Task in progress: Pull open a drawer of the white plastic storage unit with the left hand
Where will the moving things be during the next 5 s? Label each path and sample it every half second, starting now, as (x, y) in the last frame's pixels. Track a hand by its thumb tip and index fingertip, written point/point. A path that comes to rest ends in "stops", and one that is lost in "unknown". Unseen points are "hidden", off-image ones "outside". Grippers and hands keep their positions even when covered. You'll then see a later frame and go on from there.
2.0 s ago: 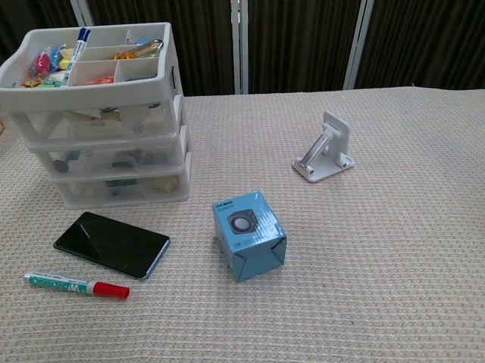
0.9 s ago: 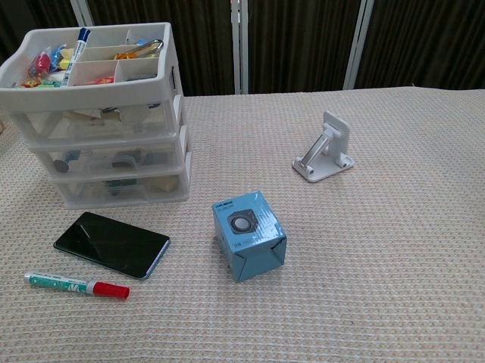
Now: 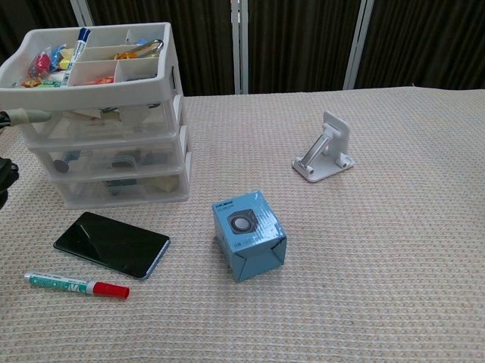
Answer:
clear plastic drawer: (102, 115) (102, 115) (102, 115) (103, 114) (102, 117) (99, 122) (98, 124) (98, 124) (98, 124) (97, 127) (91, 143)
white pouch with black cord: (130, 112) (130, 112) (131, 112) (132, 111) (132, 114) (130, 118) (129, 120) (129, 120) (129, 120) (128, 123) (125, 139)
green toy tank: (142, 97) (142, 97) (142, 97) (143, 97) (143, 99) (142, 102) (141, 104) (141, 104) (141, 104) (140, 106) (138, 121)
white ball: hidden hidden hidden hidden hidden (60, 111) (59, 113) (59, 113) (59, 113) (56, 117) (43, 137)
yellow binder clip: (111, 113) (111, 113) (111, 113) (113, 113) (112, 115) (109, 120) (108, 122) (108, 122) (108, 122) (107, 125) (104, 139)
small wooden stick: (81, 116) (81, 116) (82, 116) (83, 116) (81, 119) (76, 126) (74, 129) (74, 129) (74, 129) (71, 133) (56, 157)
left robot hand: (0, 209)/(51, 116) (45, 217)/(94, 127) (68, 219)/(113, 133) (82, 217)/(124, 136) (84, 222)/(127, 139) (67, 231)/(115, 142) (39, 216)/(83, 129) (10, 173)/(37, 97) (0, 176)/(36, 117) (0, 190)/(45, 139) (0, 211)/(33, 164)

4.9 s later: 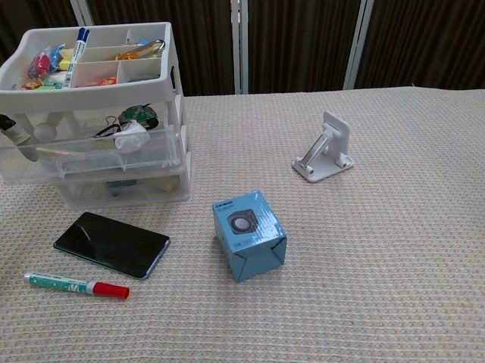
clear plastic drawer: (92, 141) (86, 154) (83, 160) stops
white pouch with black cord: (127, 136) (119, 151) (117, 157) (117, 157) (117, 157) (117, 157) (117, 157) (119, 158) (109, 142) (80, 106) (15, 79)
green toy tank: (139, 118) (134, 131) (132, 135) stops
white ball: (45, 132) (36, 154) (26, 157) stops
yellow binder clip: (106, 136) (98, 152) (96, 157) (96, 157) (96, 157) (96, 157) (96, 158) (96, 160) (97, 153) (100, 158) (101, 160)
small wooden stick: (59, 153) (45, 173) (42, 178) stops
left robot hand: (0, 208)/(36, 160) (0, 223)/(18, 176) (0, 189)/(12, 143) (6, 143)/(20, 102) (26, 123)/(43, 89) (68, 143)/(88, 116) (96, 157)/(117, 134) (107, 145)/(121, 144) (99, 127)/(112, 129) (73, 88)/(84, 88) (0, 59)/(13, 54)

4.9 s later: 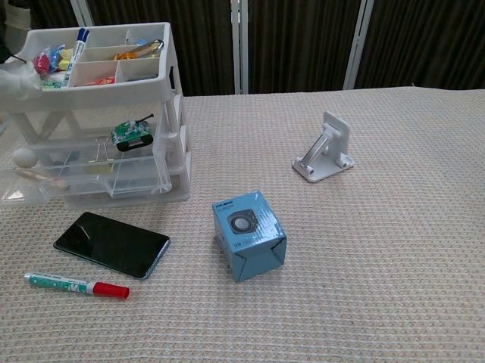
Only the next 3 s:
white pouch with black cord: (15, 79) hidden hidden hidden hidden (2, 287) (2, 287)

